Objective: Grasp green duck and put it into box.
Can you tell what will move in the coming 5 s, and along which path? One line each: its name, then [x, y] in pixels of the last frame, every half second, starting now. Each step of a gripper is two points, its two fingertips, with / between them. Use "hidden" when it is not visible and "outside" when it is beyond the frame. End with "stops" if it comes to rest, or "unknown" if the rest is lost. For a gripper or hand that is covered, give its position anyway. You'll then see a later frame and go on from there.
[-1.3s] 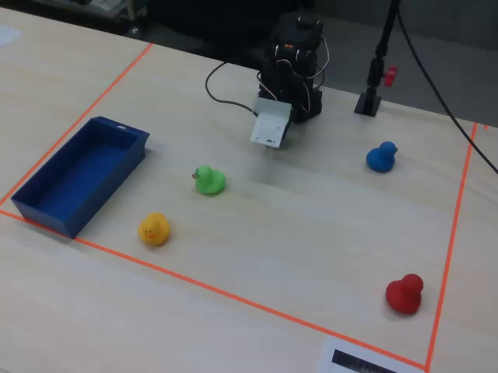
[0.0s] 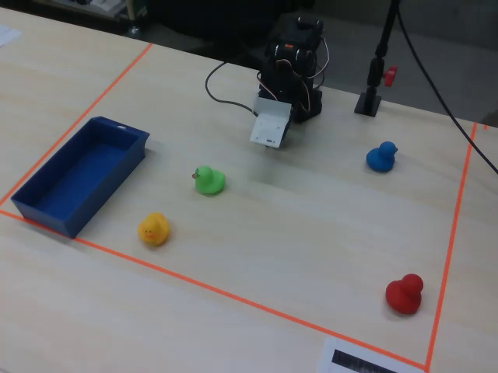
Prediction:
green rubber duck: [209, 180] [209, 180] [209, 180] [209, 180] [209, 180] [209, 180] [209, 180] [209, 180] [206, 180] [167, 163] [128, 146]
gripper: [270, 147]/[270, 147] [270, 147]/[270, 147] [270, 147]/[270, 147] [270, 147]/[270, 147] [251, 148]/[261, 151] [187, 164]/[209, 176] [186, 173]/[206, 189] [197, 176]/[218, 191] [194, 184]/[214, 198] [186, 181]/[190, 184] [123, 156]/[125, 159]

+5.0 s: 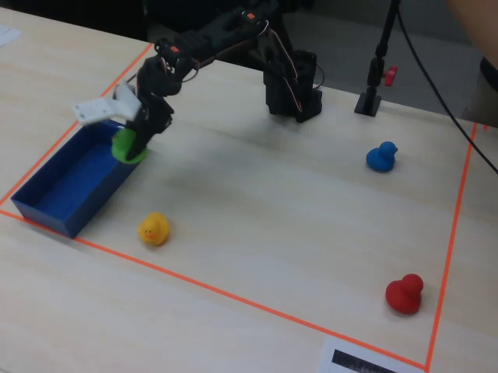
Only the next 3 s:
green rubber duck: [128, 146] [80, 134] [78, 156] [78, 166] stops
gripper: [123, 156]/[125, 159] [68, 134]/[68, 137] [72, 154]/[73, 159] [85, 148]/[88, 159] [204, 142]/[204, 142] [271, 151]/[271, 151] [272, 147]/[273, 148]

